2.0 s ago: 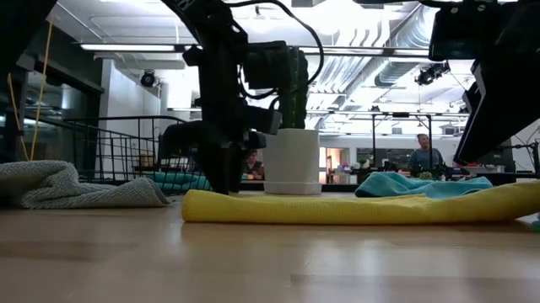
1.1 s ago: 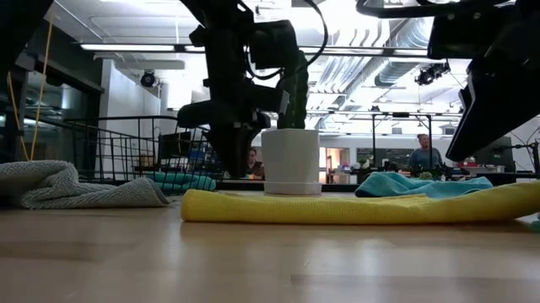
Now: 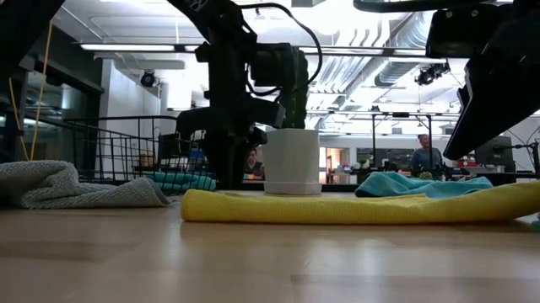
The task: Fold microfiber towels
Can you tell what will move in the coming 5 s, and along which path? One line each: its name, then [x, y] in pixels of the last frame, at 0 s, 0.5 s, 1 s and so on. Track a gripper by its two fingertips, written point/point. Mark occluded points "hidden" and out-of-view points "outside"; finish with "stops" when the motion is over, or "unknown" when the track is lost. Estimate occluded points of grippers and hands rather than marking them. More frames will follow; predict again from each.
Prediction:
robot's left gripper: [235, 175]/[226, 175] [231, 189]/[220, 189] [231, 187]/[224, 188] [237, 168]/[237, 168] [221, 158]/[221, 158] [223, 154]/[223, 154] stops
robot's right gripper: [451, 157]/[449, 157] [451, 157]/[449, 157] [451, 157]/[449, 157] [451, 157]/[448, 157] [422, 159]/[426, 151] [405, 168]/[413, 173] [410, 193]/[417, 197] [404, 198]/[410, 201] [409, 201]/[410, 202] [414, 192]/[426, 198] [410, 194]/[423, 204]

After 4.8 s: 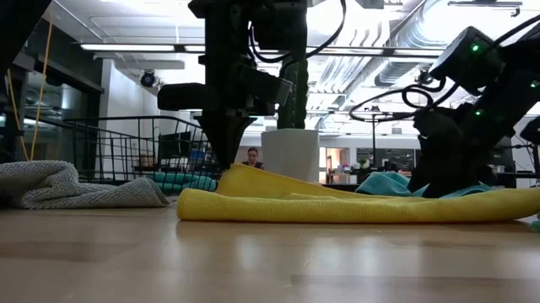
robot's right gripper: [410, 192]/[423, 201] [389, 167]/[399, 183] [408, 180]/[417, 188] [412, 195]/[426, 201] [394, 193]/[406, 202] [395, 167]/[401, 182] [394, 167]/[401, 181] [384, 154]/[393, 172] [389, 166]/[401, 180] [392, 170]/[400, 179] [391, 164]/[391, 165]

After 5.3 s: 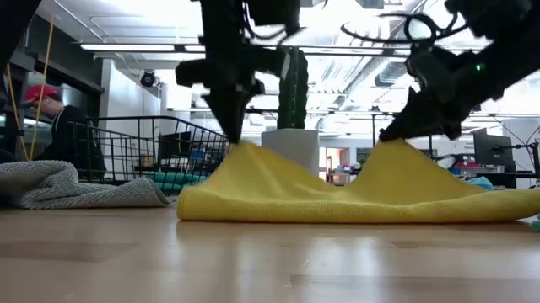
yellow microfiber towel: [347, 191] [337, 168] [340, 146] [344, 149] [351, 154] [341, 174] [341, 183] [342, 184] [343, 186] [344, 191] [346, 199]
robot's left gripper: [233, 127]/[233, 127] [216, 90]/[216, 90] [209, 21]/[209, 21] [202, 44]/[202, 44] [209, 35]/[209, 35] [202, 114]/[202, 114] [202, 131]/[202, 131] [208, 132]/[208, 132] [207, 126]/[207, 126] [193, 138]/[193, 138] [203, 141]/[203, 141]
robot's right gripper: [381, 139]/[381, 139] [392, 91]/[392, 91] [443, 29]/[443, 29] [474, 29]/[474, 29] [485, 36]/[485, 36] [432, 102]/[432, 102] [413, 137]/[413, 137] [434, 134]/[434, 134] [460, 130]/[460, 130] [433, 164]/[433, 164] [427, 162]/[427, 162]

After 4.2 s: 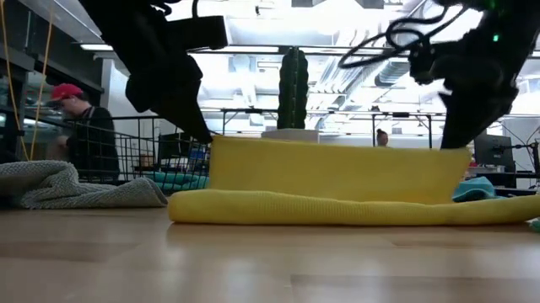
yellow microfiber towel: [343, 187] [345, 194] [346, 202] [348, 208] stops
robot's left gripper: [206, 125]/[206, 125] [193, 142]/[193, 142] [203, 139]/[203, 139] [205, 129]/[207, 135] [237, 72]/[232, 69] [224, 74]/[211, 62] [212, 136]/[195, 141] [244, 126]/[228, 124] [271, 136]/[260, 134] [249, 189]/[239, 204] [240, 189]/[227, 205]
robot's right gripper: [449, 159]/[449, 159] [429, 163]/[429, 163] [422, 159]/[424, 160] [405, 148]/[415, 147] [367, 105]/[375, 108] [366, 70]/[366, 89] [367, 74]/[366, 92] [367, 79]/[367, 96] [367, 81]/[368, 99] [365, 82]/[367, 100] [366, 87]/[368, 103]

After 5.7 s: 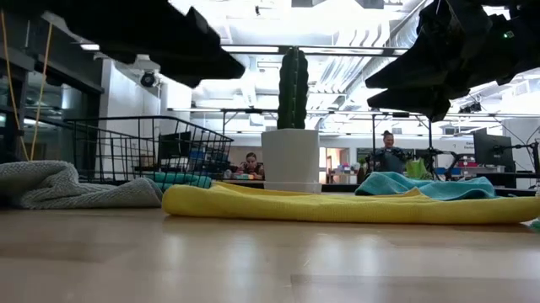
yellow microfiber towel: [348, 206] [348, 206] [348, 206] [348, 206] [348, 206] [348, 207] [348, 207] [348, 207] [344, 194] [342, 167] [344, 181]
robot's left gripper: [247, 44]/[227, 20] [219, 111]/[207, 93] [181, 149]/[161, 150] [188, 177]/[168, 191] [193, 181]/[180, 194] [193, 181]/[181, 193] [191, 183]/[179, 195] [180, 195]/[175, 199] [187, 160]/[187, 160] [211, 100]/[211, 100] [218, 138]/[218, 138]
robot's right gripper: [366, 84]/[367, 102] [366, 86]/[368, 104] [366, 89]/[368, 106] [368, 90]/[369, 108] [408, 104]/[396, 123] [507, 203]/[472, 192] outside/[513, 207] [530, 234]/[526, 232] [513, 178]/[513, 178] [488, 114]/[488, 114] [464, 156]/[464, 156]

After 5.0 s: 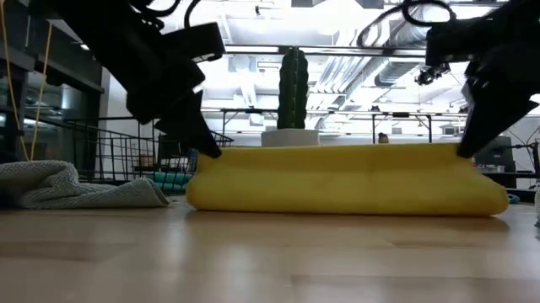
yellow microfiber towel: [344, 181] [344, 188] [341, 187] [340, 193] stops
robot's left gripper: [218, 138]/[218, 138] [224, 157]/[224, 157] [228, 156]/[228, 156] [229, 156]/[230, 157] [216, 129]/[220, 140] [232, 38]/[227, 19] outside outside outside outside [223, 24]/[219, 6]
robot's right gripper: [464, 156]/[464, 156] [450, 169]/[450, 169] [446, 170]/[446, 170] [436, 168]/[438, 166] [429, 148]/[433, 144] [488, 144]/[498, 145] [498, 157]/[515, 171] [494, 165]/[512, 181] [483, 174]/[503, 188] [481, 173]/[503, 188] [457, 185]/[480, 199]

